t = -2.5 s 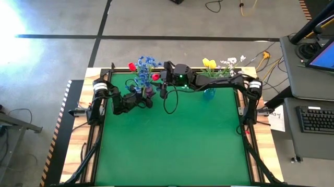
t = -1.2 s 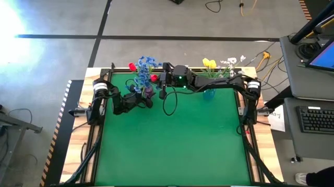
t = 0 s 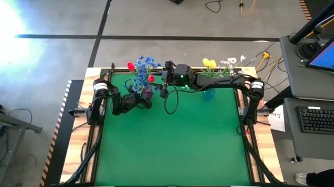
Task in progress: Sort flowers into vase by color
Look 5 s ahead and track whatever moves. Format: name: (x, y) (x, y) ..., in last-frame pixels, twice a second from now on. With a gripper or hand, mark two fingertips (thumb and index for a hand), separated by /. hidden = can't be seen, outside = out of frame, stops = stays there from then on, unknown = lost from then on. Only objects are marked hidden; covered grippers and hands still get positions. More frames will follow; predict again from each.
robot's left gripper: (146, 87)/(153, 93) (145, 87)/(152, 93) (144, 86)/(151, 92) (144, 87)/(151, 93) (142, 85)/(149, 91) (137, 84)/(145, 90) (139, 88)/(145, 94) (141, 93)/(146, 99) stops
robot's right gripper: (150, 83)/(152, 75) (153, 83)/(154, 74) (156, 82)/(158, 73) (160, 81)/(162, 72) (161, 82)/(163, 73) (164, 83)/(166, 74) (172, 84)/(174, 75) (181, 91)/(183, 83) (188, 90)/(190, 82) (189, 88)/(189, 82) (189, 86)/(189, 83)

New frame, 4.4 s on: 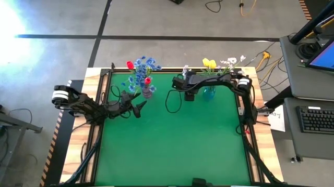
white blossom sprig: (192, 80) (192, 80) (189, 81) (181, 85) (176, 88) (175, 87) (174, 88) (173, 87) (171, 89) (168, 101) (169, 109)
robot's right gripper: (190, 88)/(190, 81) (189, 86)/(189, 83) (183, 90)/(183, 89) (166, 98)/(166, 97) (173, 98)/(173, 92) (180, 93)/(181, 84) (180, 93)/(180, 88) (179, 90)/(179, 90) (175, 89)/(175, 89) (171, 102)/(171, 101) (171, 113)/(171, 113)

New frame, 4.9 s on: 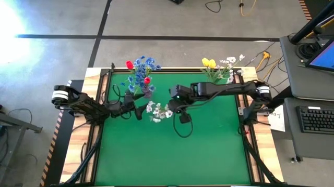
white blossom sprig: (168, 110) (174, 105) (196, 87) (217, 76) (225, 74) (230, 72) (228, 73) (226, 75) (223, 76) (220, 78) (220, 78)
hand on the left: outside outside outside outside outside outside outside outside (21, 97)/(33, 100) (30, 84)/(40, 86) outside
robot's left gripper: (146, 95)/(150, 103) (153, 101)/(155, 111) (163, 103)/(165, 113) (179, 101)/(181, 112) (187, 95)/(189, 106) (190, 91)/(192, 102) stops
robot's right gripper: (172, 111)/(171, 111) (173, 110)/(173, 110) (187, 90)/(187, 90) (207, 77)/(207, 77) (219, 75)/(219, 75) (221, 72)/(221, 72) (220, 73)/(220, 73) (217, 76)/(217, 76) (217, 77)/(219, 75) (212, 82)/(219, 77) (213, 86)/(222, 79)

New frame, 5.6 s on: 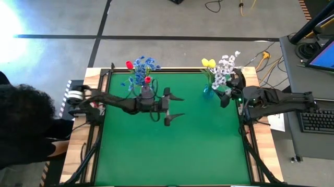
hand on the left: outside outside outside (2, 134)/(5, 141) (2, 132)/(6, 138) (4, 132)/(8, 138) (6, 132)/(10, 138) (8, 131)/(11, 136) (20, 132)/(25, 137) (28, 116)/(38, 121) (11, 73)/(21, 76)
hand on the right: outside (33, 109)/(41, 106) (37, 100)/(43, 98) (35, 97)/(42, 96) (36, 95)/(44, 94) (39, 95)/(47, 95) (42, 96)/(51, 96) (43, 97)/(53, 97) (42, 92)/(51, 92) (38, 71)/(46, 78) (25, 51)/(34, 63)
robot's left gripper: (185, 100)/(186, 112) (167, 108)/(166, 122) (164, 113)/(162, 126) (158, 112)/(156, 125) (153, 108)/(152, 121) (143, 107)/(142, 119) (139, 111)/(139, 112) (137, 110)/(137, 110) (135, 112)/(135, 112) (132, 110)/(132, 110) (132, 110)/(132, 110)
robot's right gripper: (213, 90)/(220, 82) (211, 95)/(216, 85) (217, 105)/(217, 91) (227, 108)/(225, 93) (228, 110)/(225, 95) (233, 109)/(230, 94) (231, 109)/(229, 94) (228, 111)/(226, 96) (223, 114)/(222, 100) (217, 112)/(218, 99) (215, 114)/(216, 102)

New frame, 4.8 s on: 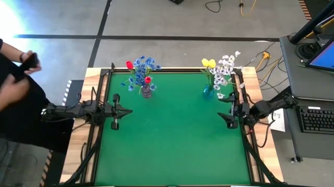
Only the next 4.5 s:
hand on the left: (11, 76)/(26, 80) (10, 69)/(15, 71) (5, 70)/(9, 72) (4, 72)/(8, 74) (4, 73)/(7, 75) (3, 74)/(7, 76) (3, 74)/(6, 76) stops
hand on the right: (30, 52)/(39, 66) (17, 48)/(26, 58) (13, 49)/(20, 59) (13, 51)/(20, 61) (12, 53)/(19, 62) (10, 53)/(17, 62) (7, 53)/(15, 62) (7, 54)/(15, 62) (9, 56)/(17, 62) (10, 57)/(18, 63)
robot's right gripper: (215, 115)/(215, 102) (213, 115)/(214, 103) (212, 117)/(212, 105) (213, 116)/(213, 105) (211, 116)/(212, 104) (213, 125)/(210, 113) stops

